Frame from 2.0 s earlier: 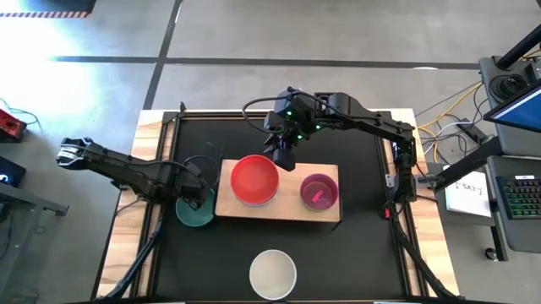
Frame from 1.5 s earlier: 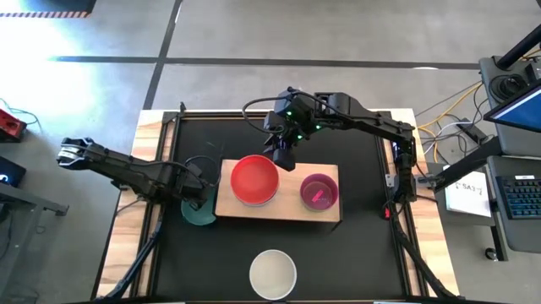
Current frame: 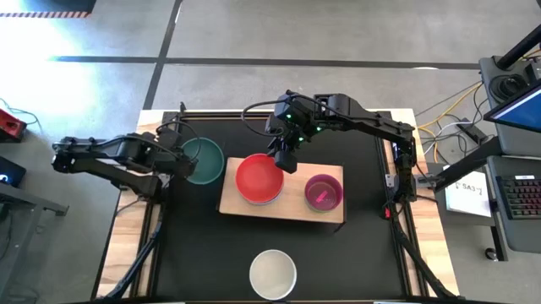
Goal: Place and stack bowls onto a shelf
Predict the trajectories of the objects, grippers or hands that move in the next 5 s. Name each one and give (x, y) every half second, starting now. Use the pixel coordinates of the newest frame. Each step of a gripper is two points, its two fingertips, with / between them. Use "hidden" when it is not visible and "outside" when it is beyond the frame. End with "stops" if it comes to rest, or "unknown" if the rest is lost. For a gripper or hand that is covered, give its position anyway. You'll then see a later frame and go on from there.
teal bowl: (201, 161) (207, 163) (212, 165) (217, 167) (230, 179) (249, 183) (260, 182) (261, 179) (260, 177) (260, 179) (261, 182)
left gripper: (185, 160)/(181, 162) (191, 157)/(187, 159) (197, 153)/(193, 155) (203, 149)/(200, 152) (217, 159)/(214, 162) (235, 163)/(232, 166) (245, 164)/(242, 167) (248, 161)/(244, 165) (248, 159)/(244, 161) (250, 161)/(246, 161) (252, 163)/(247, 161)
right gripper: (267, 156)/(268, 149) (266, 157)/(267, 150) (265, 158)/(266, 151) (264, 159)/(265, 152) (269, 163)/(270, 156) (278, 163)/(278, 154) (282, 167)/(282, 158) stops

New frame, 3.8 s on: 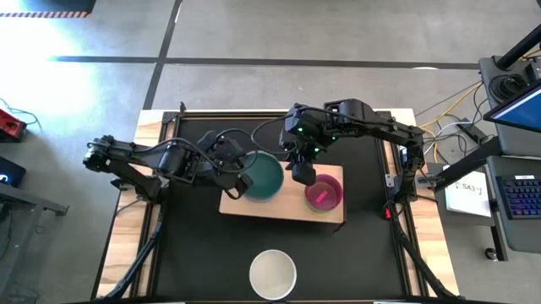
left gripper: (247, 158)/(243, 160) (249, 160)/(245, 161) (251, 162)/(247, 161) (258, 168)/(250, 159) (260, 184)/(250, 172) (252, 212)/(246, 206) (246, 227)/(243, 224) (247, 229)/(244, 225) (248, 230)/(245, 227) stops
right gripper: (285, 169)/(286, 160) (285, 169)/(286, 160) (285, 169)/(286, 160) (285, 169)/(286, 160) (287, 179)/(286, 168) (292, 223)/(286, 212) (296, 272)/(287, 261) (295, 280)/(287, 269) (294, 287)/(286, 277) (292, 291)/(286, 283) (290, 287)/(287, 284)

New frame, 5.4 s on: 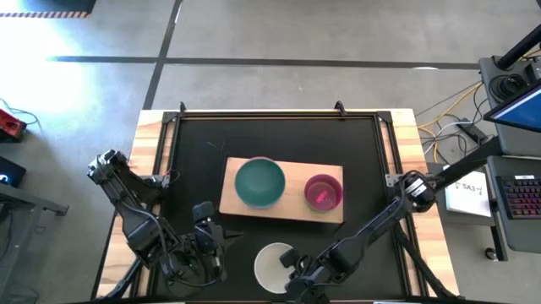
white bowl: (278, 268) (269, 221) (263, 185) (263, 178) (263, 186) stops
left gripper: (244, 235)/(243, 232) (232, 247)/(230, 244) (224, 255)/(222, 252) (223, 255)/(221, 252) (223, 255)/(221, 252) (223, 256)/(221, 252) (222, 253)/(220, 250) (220, 250)/(219, 247) (227, 243)/(225, 240) (229, 240)/(227, 237) (229, 239)/(228, 236)
right gripper: (292, 285)/(288, 281) (276, 246)/(273, 241) (265, 215)/(263, 210) (263, 207)/(262, 202) (265, 214)/(263, 209) (265, 216)/(264, 201) (275, 213)/(271, 199) (294, 207)/(291, 193) (314, 200)/(309, 188) (334, 192)/(327, 180) (346, 181)/(340, 168)

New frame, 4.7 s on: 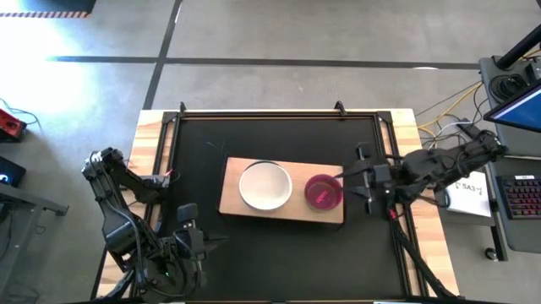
right gripper: (341, 189)/(334, 177) (349, 176)/(344, 162) (356, 163)/(353, 148) (363, 149)/(362, 135) (374, 132)/(369, 123) (388, 109)/(379, 110) (391, 108)/(384, 108) (413, 108)/(407, 107) (432, 108)/(427, 106) (433, 109)/(427, 107) (409, 109)/(400, 109)

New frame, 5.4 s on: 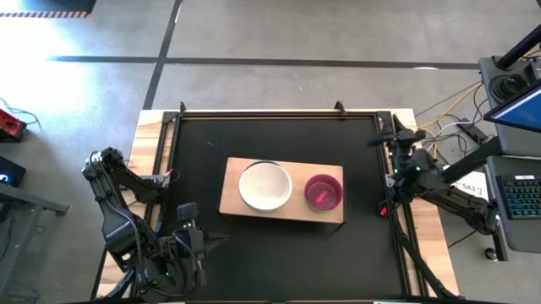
left gripper: (230, 238)/(228, 236) (230, 238)/(228, 236) (228, 224)/(227, 221) (226, 210)/(225, 207) (221, 184)/(220, 182) (214, 157)/(213, 155) (206, 145)/(203, 143) stops

